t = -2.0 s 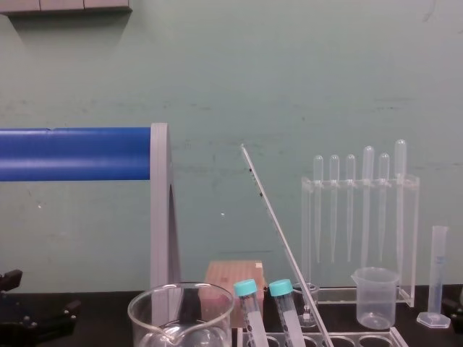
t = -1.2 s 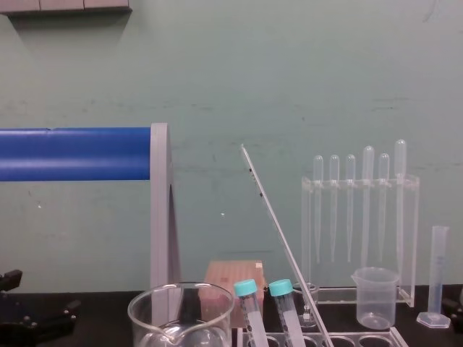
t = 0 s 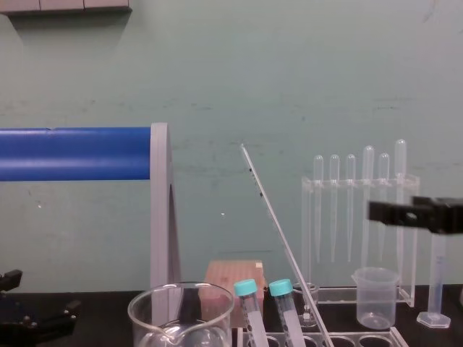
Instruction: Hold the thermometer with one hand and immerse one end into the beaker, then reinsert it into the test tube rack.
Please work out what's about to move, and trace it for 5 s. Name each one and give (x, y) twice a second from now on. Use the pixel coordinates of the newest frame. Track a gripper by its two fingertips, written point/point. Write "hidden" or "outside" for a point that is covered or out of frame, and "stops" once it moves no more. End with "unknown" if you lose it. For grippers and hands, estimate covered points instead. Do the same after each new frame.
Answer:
glass thermometer: (300, 275) (300, 275) (300, 275) (300, 275) (300, 275) (299, 256) (298, 224) (297, 192) (250, 86) (195, 108) (179, 179)
right gripper: (371, 211)/(415, 203) (279, 199)/(318, 194) (252, 214)/(292, 204) (244, 219)/(279, 208) (250, 216)/(274, 209) (258, 193)/(274, 188) (266, 157)/(276, 152) (275, 120)/(279, 116) (241, 7)/(246, 6) (188, 31)/(194, 30) (168, 108)/(174, 104)

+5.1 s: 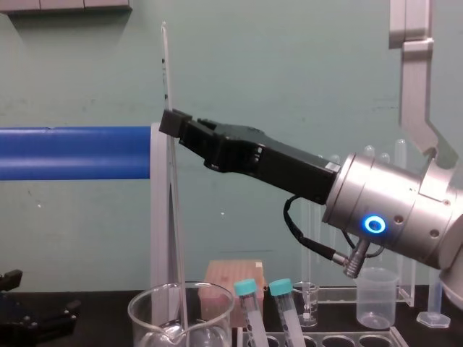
glass thermometer: (176, 193) (172, 215) (171, 229) (174, 234) (174, 237) (173, 239) (173, 240) (173, 242) stops
right gripper: (164, 123)/(170, 119) (158, 147)/(164, 142) (158, 161)/(163, 156) (160, 165)/(166, 160) (160, 168)/(166, 163) (159, 171)/(165, 166) (159, 173)/(164, 169) (158, 176)/(164, 171) stops

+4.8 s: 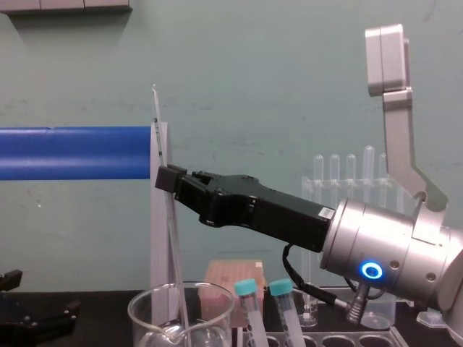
glass thermometer: (175, 244) (175, 244) (176, 245) (175, 246) (174, 247) (176, 246) (176, 247) (247, 150) (318, 52) (330, 120) (337, 180)
right gripper: (160, 178)/(166, 173) (159, 178)/(165, 173) (160, 178)/(166, 173) (159, 179)/(165, 175) (158, 181)/(164, 176) (161, 179)/(166, 175) (160, 181)/(166, 177) (237, 91)/(243, 89) (314, 0)/(320, 0) (323, 51)/(329, 51) (328, 100)/(334, 99)

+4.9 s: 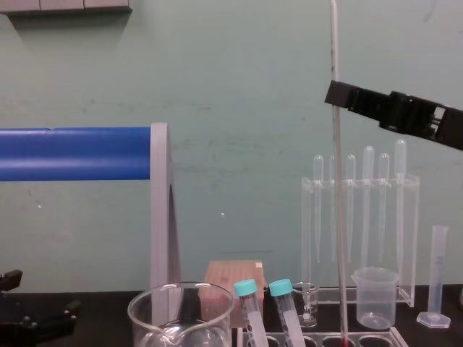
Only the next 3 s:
glass thermometer: (339, 173) (332, 208) (325, 242) (323, 257) (324, 260) (302, 274) (300, 275)
right gripper: (330, 93)/(336, 91) (319, 131)/(325, 128) (309, 170)/(315, 166) (302, 187)/(311, 182) (297, 191)/(310, 184) (288, 193)/(313, 182) (349, 183)/(395, 172)

